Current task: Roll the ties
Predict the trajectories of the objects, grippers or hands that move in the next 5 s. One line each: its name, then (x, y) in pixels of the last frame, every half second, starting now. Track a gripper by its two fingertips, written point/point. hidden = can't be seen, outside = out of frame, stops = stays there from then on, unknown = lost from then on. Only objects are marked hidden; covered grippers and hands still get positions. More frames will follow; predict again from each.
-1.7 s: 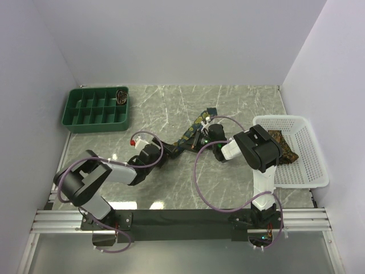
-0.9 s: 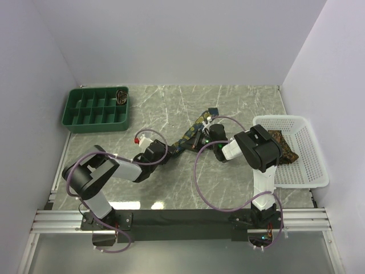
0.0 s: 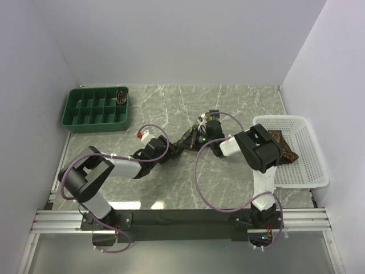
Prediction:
navy tie with yellow pattern: (191, 133) (187, 135) (184, 138) (183, 138) (183, 140) stops
robot's left gripper: (170, 154)/(178, 147) (169, 154)/(173, 150) (158, 154)/(163, 151) (155, 153)/(161, 151) (154, 155)/(160, 153) (152, 154)/(158, 152) (142, 157)/(158, 150) (135, 143)/(146, 133) (139, 153)/(142, 150) (143, 144)/(147, 142) (153, 146)/(154, 145)
robot's right gripper: (179, 146)/(179, 146) (176, 148)/(176, 148) (176, 151)/(185, 147) (161, 168)/(172, 156) (154, 160)/(164, 149) (155, 156)/(160, 150) stops

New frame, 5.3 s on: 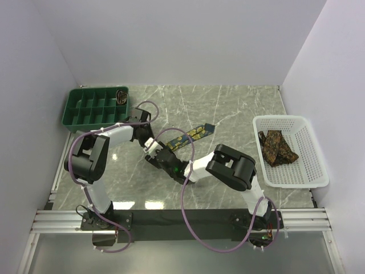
navy tie with yellow pattern: (182, 141) (185, 141) (187, 142) (191, 143) (198, 146) (199, 147) stops
robot's left gripper: (156, 146)/(157, 146) (158, 147)/(159, 146) (153, 144)/(158, 142) (147, 144)/(162, 138) (160, 147)/(176, 152) (172, 153)/(185, 161) (175, 153)/(187, 162) (177, 156)/(183, 161) stops
robot's right gripper: (153, 157)/(160, 149) (155, 155)/(159, 151) (159, 156)/(163, 153) (170, 154)/(173, 154) (176, 154)/(178, 157) (176, 155)/(178, 157) (176, 154)/(178, 157) (177, 153)/(179, 157) (180, 150)/(186, 155) (185, 148)/(190, 152) (187, 148)/(188, 149)

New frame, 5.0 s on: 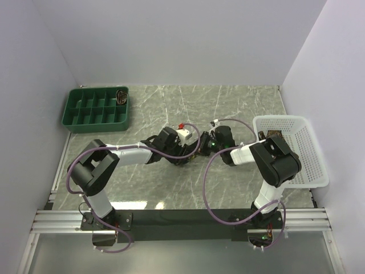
navy tie with yellow pattern: (201, 148) (203, 150) (204, 150) (206, 150) (206, 151) (204, 145) (202, 141) (200, 138) (199, 137) (199, 138) (197, 143)
robot's left gripper: (178, 157)/(184, 160) (176, 154)/(187, 162) (184, 152)/(193, 159) (188, 155)/(192, 160) (189, 156)/(193, 160) (187, 155)/(191, 159) (184, 152)/(188, 156) (184, 153)/(188, 156) (184, 153)/(188, 156) (184, 153)/(188, 156) (174, 151)/(188, 158)
robot's right gripper: (188, 149)/(188, 149) (192, 153)/(192, 153) (192, 153)/(192, 153) (192, 152)/(195, 154) (203, 159)/(207, 162) (197, 154)/(197, 154) (194, 150)/(194, 150) (194, 145)/(198, 148) (191, 143)/(195, 145) (189, 146)/(189, 146) (191, 147)/(191, 147)

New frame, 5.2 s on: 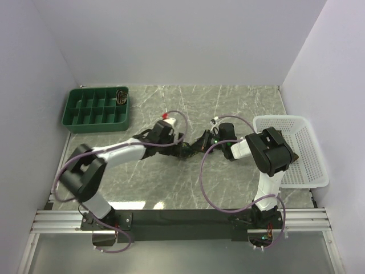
navy tie with yellow pattern: (197, 144) (196, 146) (196, 146) (196, 146) (196, 146) (194, 148) (192, 149) (187, 145) (186, 144) (183, 145) (181, 145)
robot's left gripper: (166, 149)/(182, 152) (166, 159)/(178, 150) (176, 156)/(186, 147) (181, 152)/(189, 146) (183, 148)/(187, 146) (173, 151)/(177, 150) (171, 151)/(176, 150) (167, 147)/(172, 146) (167, 151)/(172, 150) (166, 151)/(171, 150) (163, 152)/(168, 151)
robot's right gripper: (191, 147)/(191, 147) (192, 148)/(192, 148) (193, 148)/(193, 148) (193, 148)/(193, 148) (192, 147)/(192, 147) (188, 147)/(191, 148) (194, 150)/(196, 151) (189, 144)/(191, 145) (188, 143)/(190, 144) (183, 149)/(193, 148) (178, 155)/(187, 152)

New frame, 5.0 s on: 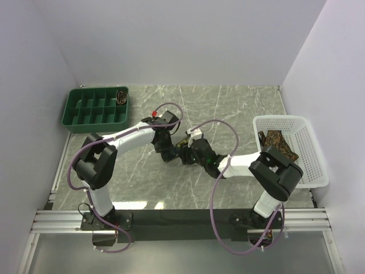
navy tie with yellow pattern: (181, 145) (177, 142) (174, 138) (172, 138) stops
robot's left gripper: (163, 152)/(168, 151) (159, 148)/(164, 147) (156, 144)/(161, 143) (156, 144)/(160, 143) (154, 144)/(159, 143) (154, 143)/(158, 142) (155, 145)/(159, 143) (155, 144)/(160, 143) (152, 145)/(161, 141) (148, 144)/(163, 136) (131, 125)/(146, 113)
robot's right gripper: (180, 155)/(187, 152) (179, 146)/(181, 145) (170, 151)/(182, 145) (154, 153)/(167, 143) (155, 150)/(162, 144) stops

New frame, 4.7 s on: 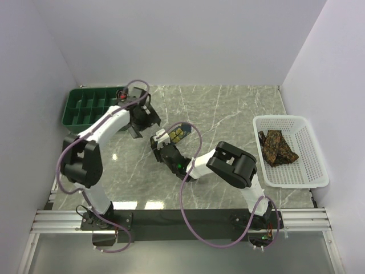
navy tie with yellow pattern: (171, 139) (171, 138) (176, 139) (181, 140) (181, 140) (182, 141) stops
robot's left gripper: (142, 136)/(158, 125) (127, 132)/(143, 121) (144, 140)/(162, 140) (157, 147)/(174, 154) (166, 142)/(179, 153) (168, 144)/(178, 153) (171, 149)/(177, 154) (172, 149)/(178, 153) (173, 150)/(178, 154) (173, 149)/(179, 154) (165, 145)/(180, 149)
robot's right gripper: (155, 149)/(161, 145) (156, 149)/(162, 146) (168, 147)/(173, 148) (173, 146)/(175, 149) (174, 147)/(176, 150) (174, 148)/(176, 151) (174, 148)/(177, 151) (181, 144)/(186, 150) (182, 134)/(187, 138) (183, 141)/(183, 141) (183, 142)/(183, 142)

